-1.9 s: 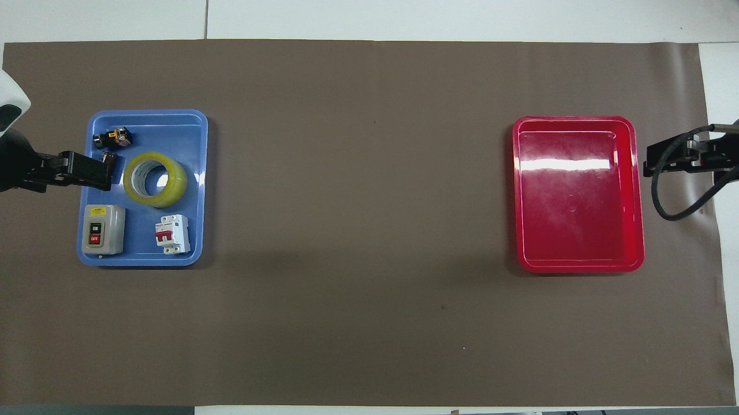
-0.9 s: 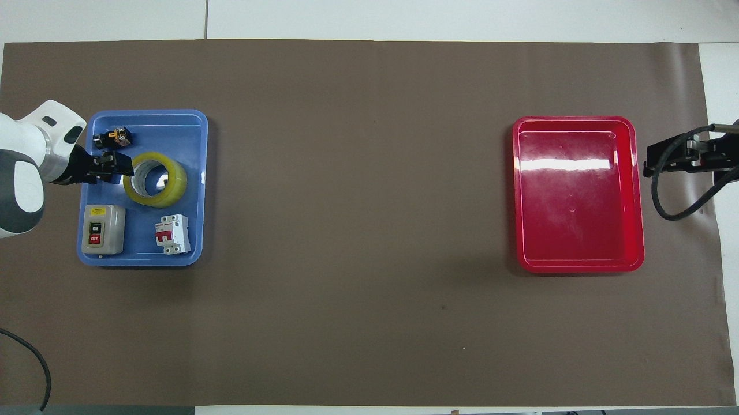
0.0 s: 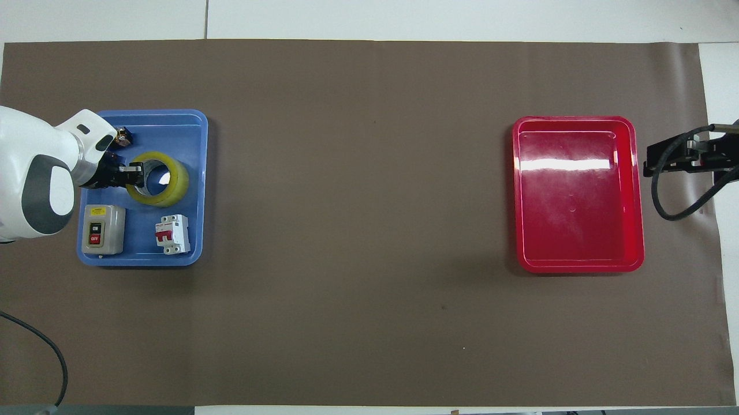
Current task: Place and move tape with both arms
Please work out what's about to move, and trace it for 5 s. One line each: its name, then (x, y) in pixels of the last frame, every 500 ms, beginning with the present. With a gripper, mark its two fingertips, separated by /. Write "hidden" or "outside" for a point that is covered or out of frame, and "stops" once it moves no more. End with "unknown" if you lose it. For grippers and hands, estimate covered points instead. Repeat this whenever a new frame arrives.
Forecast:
yellow tape roll: (157, 179) (214, 154) (365, 174) (393, 176) (395, 184) (395, 186) (395, 186) (395, 186) (395, 186) (395, 186) (407, 181)
robot's left gripper: (137, 179)/(124, 181) (195, 154)/(184, 157) (355, 180)/(346, 184) (377, 181)/(369, 185) (379, 189)/(370, 194) (369, 163)/(332, 186) (195, 153)/(140, 169) (117, 201)/(54, 205) (92, 207)/(29, 213) (98, 206)/(35, 211) (97, 204)/(33, 209)
robot's right gripper: (717, 175)/(650, 168) (717, 175)/(650, 168) (717, 175)/(650, 168) (717, 175)/(650, 168) (717, 175)/(650, 168) (717, 175)/(650, 168) (597, 173)/(542, 182) (479, 177)/(434, 188) (435, 173)/(396, 184) (427, 176)/(400, 184) (427, 178)/(418, 181)

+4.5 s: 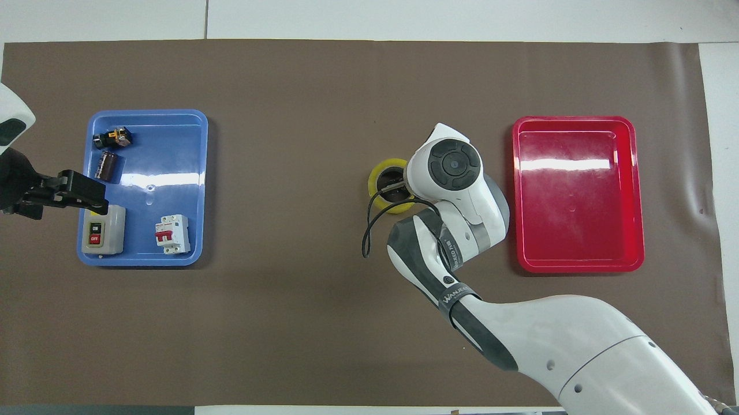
yellow tape roll: (395, 186) (408, 180) (524, 170) (574, 193) (583, 200) stops
robot's right gripper: (426, 176)/(400, 184) (429, 177)/(420, 180) (543, 158)/(533, 162) (601, 180)/(593, 185) (602, 187)/(594, 191) (599, 187)/(591, 191) (634, 163)/(599, 177) (722, 169)/(659, 169) outside/(692, 174) outside/(681, 177) outside/(673, 177)

